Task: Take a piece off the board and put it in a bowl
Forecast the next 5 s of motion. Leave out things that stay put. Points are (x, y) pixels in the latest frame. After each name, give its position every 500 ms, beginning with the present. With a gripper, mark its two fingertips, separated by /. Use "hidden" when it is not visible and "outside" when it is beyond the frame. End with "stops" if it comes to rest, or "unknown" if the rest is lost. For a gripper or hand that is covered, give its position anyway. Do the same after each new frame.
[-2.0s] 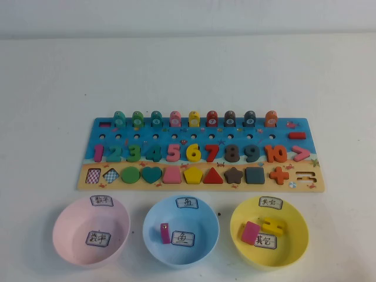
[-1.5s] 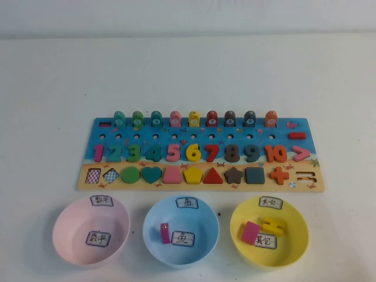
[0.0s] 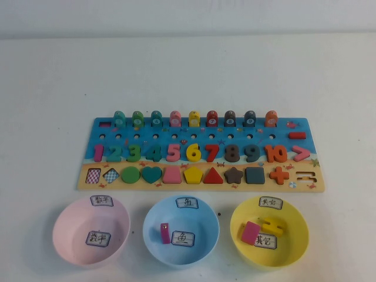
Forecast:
orange number 10 piece: (276, 153) (276, 153) (276, 153) (276, 153) (276, 153) (276, 153) (276, 153) (276, 153) (276, 153) (276, 153) (274, 162)
robot's right gripper: outside outside (303, 172)/(303, 172) (274, 159)/(282, 159) (266, 151)/(286, 150) (267, 154)/(287, 153) (269, 152)/(289, 150) (268, 156)/(289, 153) (269, 156)/(286, 154) (269, 155)/(286, 153) (269, 148)/(287, 146)

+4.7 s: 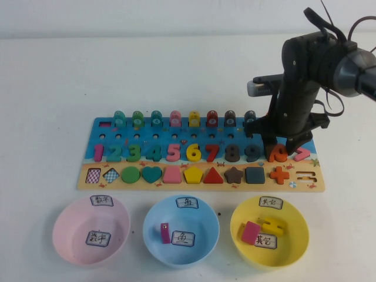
orange number 10 piece: (276, 153) (273, 168) (269, 183) (251, 198) (170, 208) (105, 222) (95, 225) (97, 225) (98, 227) (99, 227) (101, 227)
robot's right gripper: (269, 154)/(286, 152) (272, 139)/(290, 137) (273, 156)/(293, 152) (242, 194)/(263, 188) (158, 206)/(179, 195) (92, 227)/(112, 215) (83, 230)/(102, 218) (85, 226)/(105, 217) (85, 227)/(105, 219) (87, 229)/(108, 220) (87, 229)/(111, 218)

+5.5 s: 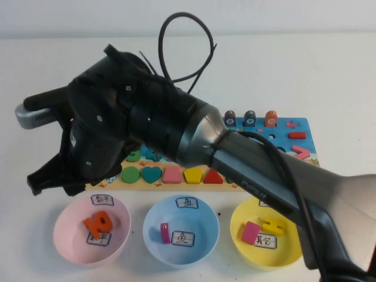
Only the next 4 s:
robot's right gripper: (70, 190)/(88, 182) (123, 213)/(126, 211) (168, 220)/(168, 220) (297, 188)/(297, 188) (357, 243)/(357, 243) outside outside outside outside

